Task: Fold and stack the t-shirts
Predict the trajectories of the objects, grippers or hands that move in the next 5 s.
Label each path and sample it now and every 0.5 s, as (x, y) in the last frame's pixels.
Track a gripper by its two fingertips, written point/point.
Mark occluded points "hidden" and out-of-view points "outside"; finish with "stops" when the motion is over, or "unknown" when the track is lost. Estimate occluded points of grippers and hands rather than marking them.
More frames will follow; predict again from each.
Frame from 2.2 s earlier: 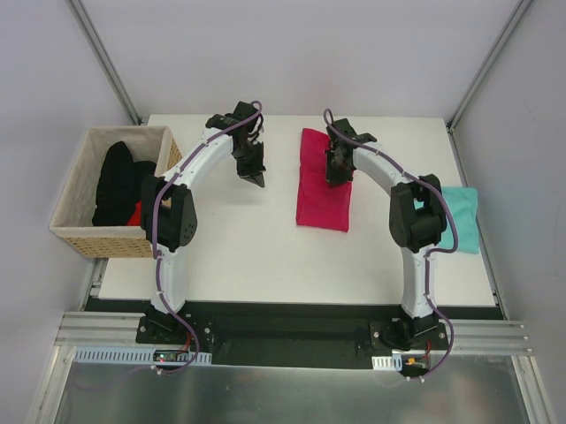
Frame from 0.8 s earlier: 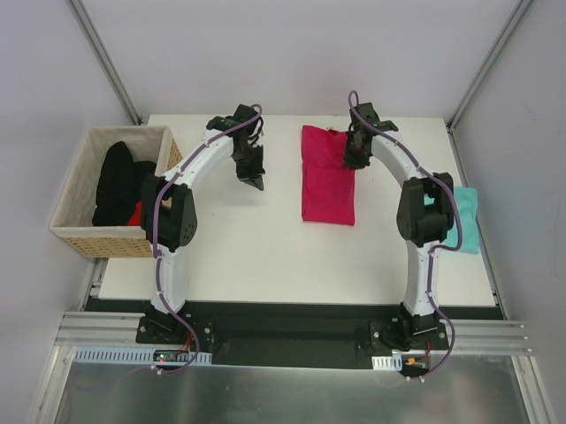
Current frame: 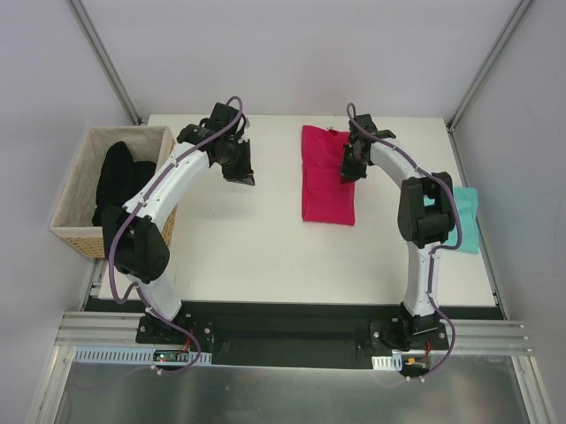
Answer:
crimson t-shirt: (328, 176) (328, 177) (326, 182) (320, 192) stops
robot's left gripper: (254, 183)/(255, 182) (247, 182)/(248, 182) (246, 185)/(247, 184) (245, 185)/(246, 185) (245, 187)/(246, 186) (245, 186)/(246, 186) (245, 187)/(246, 186) (246, 187)/(247, 187) (250, 197)/(253, 197) (261, 222)/(263, 222) (268, 226)/(270, 226)
robot's right gripper: (342, 182)/(342, 182) (335, 188)/(335, 188) (333, 197)/(333, 197) (323, 209)/(323, 209) (319, 210)/(325, 211) (325, 169)/(332, 170) (351, 171)/(353, 172) (365, 167)/(367, 168) (363, 186)/(368, 188) (348, 201)/(355, 203) (335, 223)/(346, 225)

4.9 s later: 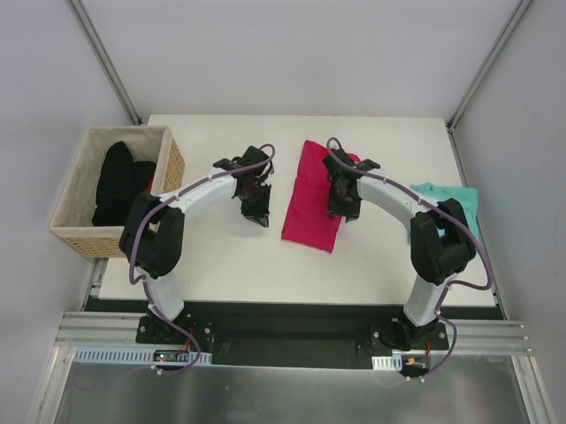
robot's left gripper: (266, 225)/(268, 225) (276, 236)/(277, 236) (279, 235)/(281, 235) (279, 236)/(283, 236) (283, 234)/(287, 235) (285, 233)/(289, 233) (283, 235)/(288, 235) stops
robot's right gripper: (334, 218)/(346, 220) (331, 233)/(343, 235) (328, 242)/(340, 244) (325, 245)/(338, 247) (324, 246)/(336, 247) stops

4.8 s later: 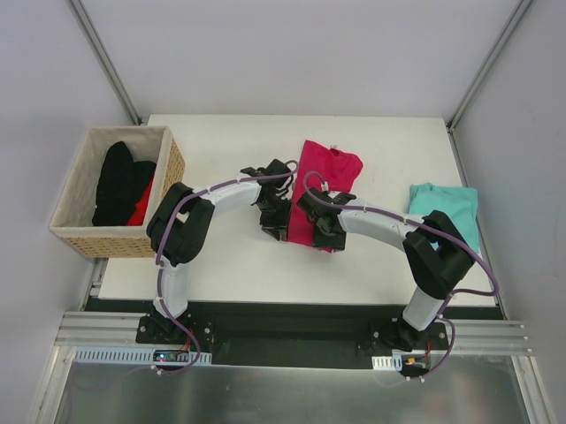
crimson t-shirt: (319, 195) (320, 195) (320, 195) (318, 197) (314, 200) (311, 202) (308, 207) (306, 212) (304, 216) (301, 217) (299, 219)
robot's left gripper: (281, 238)/(288, 239) (281, 238)/(289, 239) (285, 239)/(286, 239) (285, 239)/(286, 239) (282, 236)/(283, 236) (275, 244)/(276, 244) (275, 246)/(276, 246) (276, 252)/(277, 252) (274, 255)/(275, 255) (276, 238)/(277, 238) (274, 239)/(275, 239)
robot's right gripper: (321, 248)/(334, 250) (322, 248)/(334, 249) (323, 248)/(332, 249) (327, 250)/(327, 250) (325, 253)/(325, 253) (322, 254)/(322, 254) (324, 257)/(324, 257) (326, 260)/(326, 260) (325, 260)/(325, 260) (326, 245)/(326, 245) (329, 245)/(329, 245)

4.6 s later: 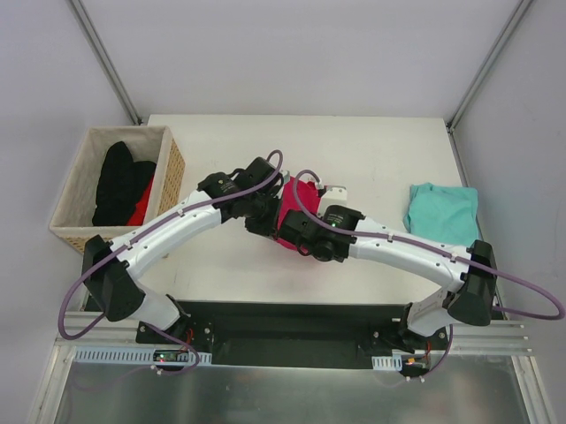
robot's left gripper: (276, 237)/(277, 238) (274, 239)/(275, 239) (272, 239)/(273, 239) (273, 241)/(274, 241) (275, 234)/(276, 234) (272, 222)/(273, 223) (272, 209)/(273, 209) (278, 201)/(278, 202) (276, 194)/(277, 194) (283, 191)/(284, 191) (281, 181)/(282, 181)
robot's right gripper: (327, 244)/(327, 244) (330, 245)/(330, 245) (327, 243)/(327, 243) (327, 241)/(327, 241) (324, 233)/(324, 233) (322, 223)/(322, 223) (325, 218)/(325, 218) (332, 212)/(332, 212) (331, 204)/(331, 204) (335, 201)/(335, 201) (335, 191)/(335, 191)

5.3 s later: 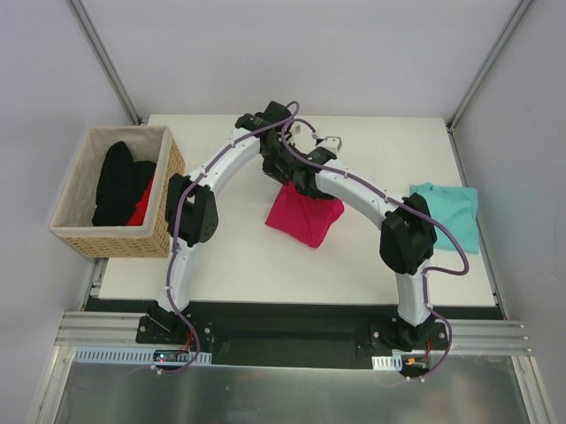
robot's left gripper: (286, 183)/(287, 183) (274, 182)/(292, 183) (269, 185)/(289, 187) (263, 182)/(284, 184) (262, 183)/(283, 185) (262, 182)/(279, 182) (246, 185)/(264, 184) (237, 180)/(255, 180) (236, 184)/(253, 183) stops
robot's right gripper: (338, 192)/(338, 192) (344, 192)/(344, 192) (338, 189)/(338, 189) (331, 184)/(339, 183) (345, 167)/(353, 168) (346, 171)/(349, 171) (318, 166)/(333, 165) (302, 170)/(313, 168) (290, 179)/(302, 177) (291, 184)/(301, 182) (294, 187)/(304, 185)

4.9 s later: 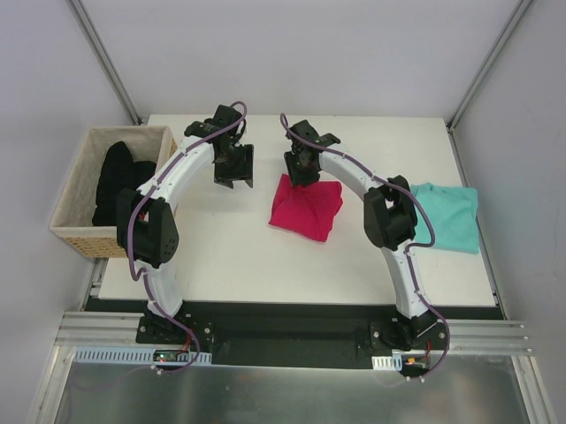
robot's left gripper: (234, 186)/(251, 185) (231, 184)/(249, 183) (232, 182)/(250, 181) (233, 182)/(251, 181) (234, 182)/(252, 181) (235, 182)/(253, 181) (235, 182)/(253, 180) (235, 182)/(253, 180) (246, 180)/(247, 180) (249, 181)/(250, 181) (252, 188)/(253, 188)
robot's right gripper: (294, 187)/(303, 185) (301, 182)/(301, 182) (301, 180)/(301, 180) (294, 182)/(294, 182) (294, 181)/(294, 181) (291, 177)/(291, 177) (284, 178)/(284, 178) (276, 181)/(286, 177) (308, 165)/(308, 165) (334, 169)/(334, 169) (331, 176)/(331, 176)

